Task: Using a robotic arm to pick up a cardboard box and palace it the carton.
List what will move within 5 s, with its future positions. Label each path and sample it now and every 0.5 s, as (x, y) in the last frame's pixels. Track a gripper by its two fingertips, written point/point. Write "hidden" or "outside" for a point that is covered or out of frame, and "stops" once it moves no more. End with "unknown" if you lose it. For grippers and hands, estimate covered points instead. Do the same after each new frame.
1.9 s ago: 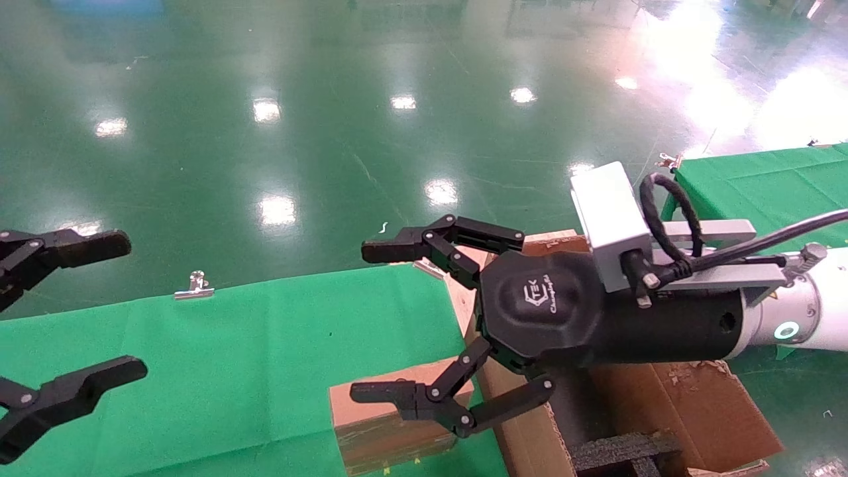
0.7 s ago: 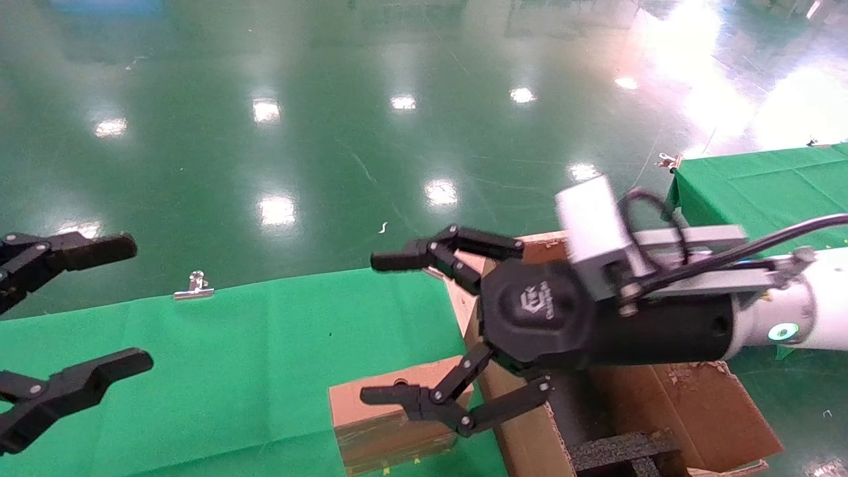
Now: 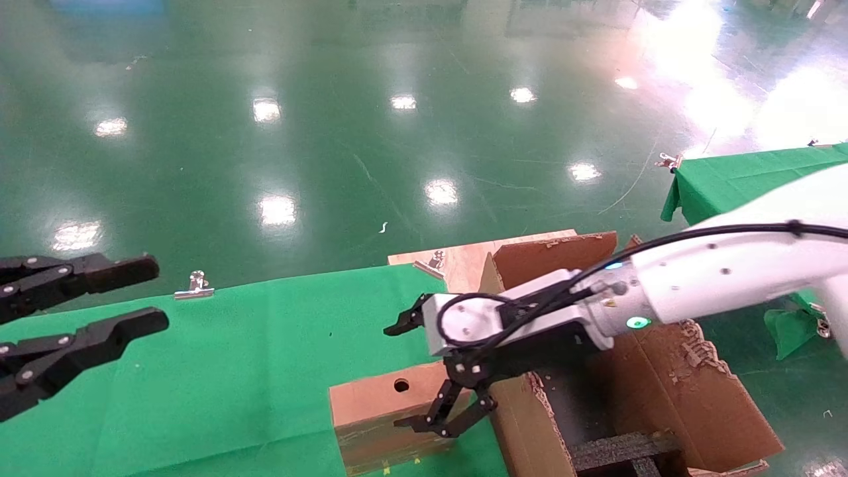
small brown cardboard box: (400, 415) (400, 415) (400, 415) (400, 415) (400, 415) (401, 387) (414, 253) (462, 207) (598, 223) (665, 298) (657, 296)
robot's left gripper: (53, 339)/(44, 280) (57, 315)/(55, 298) (57, 309)/(56, 303) (57, 316)/(54, 297) (52, 341)/(42, 278) (37, 369)/(22, 264) (29, 379)/(13, 260) stops
robot's right gripper: (399, 419)/(388, 347) (407, 423)/(392, 358) (421, 423)/(402, 362) (421, 422)/(403, 364) (414, 414)/(402, 374) (408, 378)/(402, 360) (421, 249)/(418, 234) (483, 192)/(482, 178) (612, 209)/(612, 197) (674, 266)/(676, 256) (675, 275)/(677, 266)

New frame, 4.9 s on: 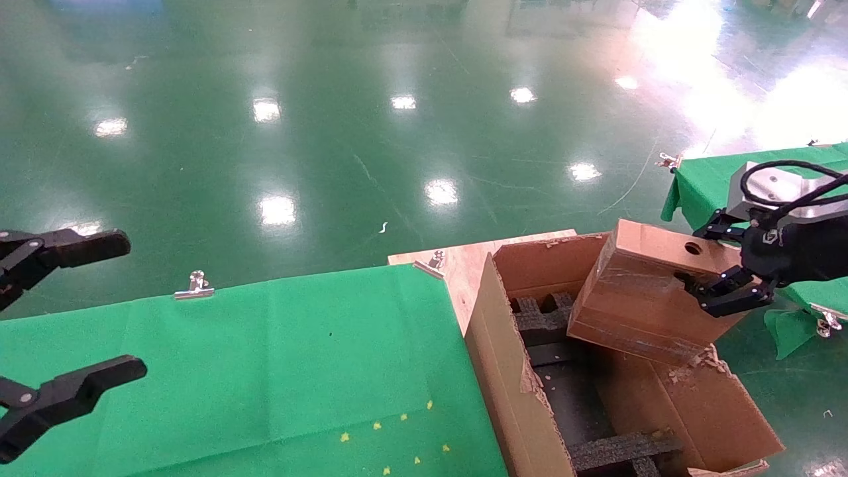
small brown cardboard box: (657, 291) (659, 313) (664, 323) (669, 334) (667, 345) (655, 356) (644, 365) (637, 372) (632, 378) stops
robot's right gripper: (676, 272)/(678, 263) (675, 288)/(680, 281) (685, 303)/(693, 300) (685, 310)/(692, 308) (674, 320)/(682, 318) (661, 336)/(668, 334) (648, 349)/(655, 347) (636, 361)/(642, 359) (628, 373)/(634, 371) (625, 375)/(631, 372) (624, 369)/(637, 364)

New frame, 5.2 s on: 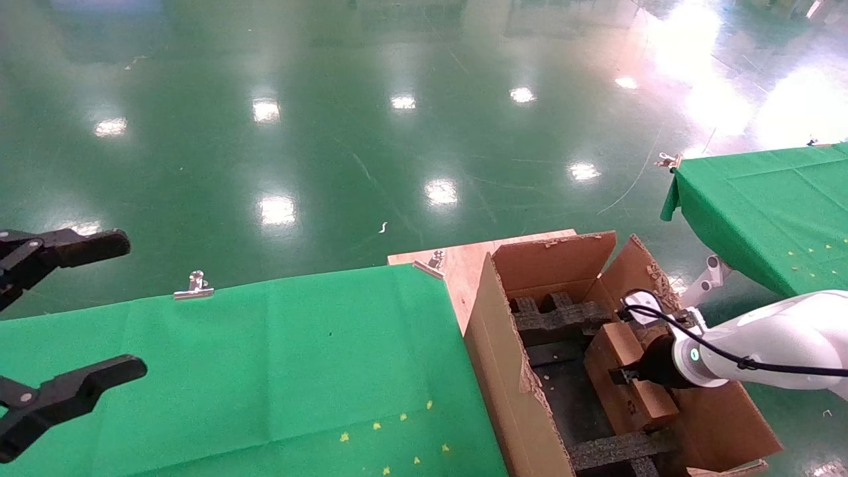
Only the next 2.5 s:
small brown cardboard box: (629, 379) (623, 383) (617, 388) stops
robot's right gripper: (622, 364)/(641, 356) (592, 315)/(626, 300) (529, 243)/(570, 222) (503, 222)/(543, 198) (476, 251)/(513, 223) (425, 297)/(454, 256)

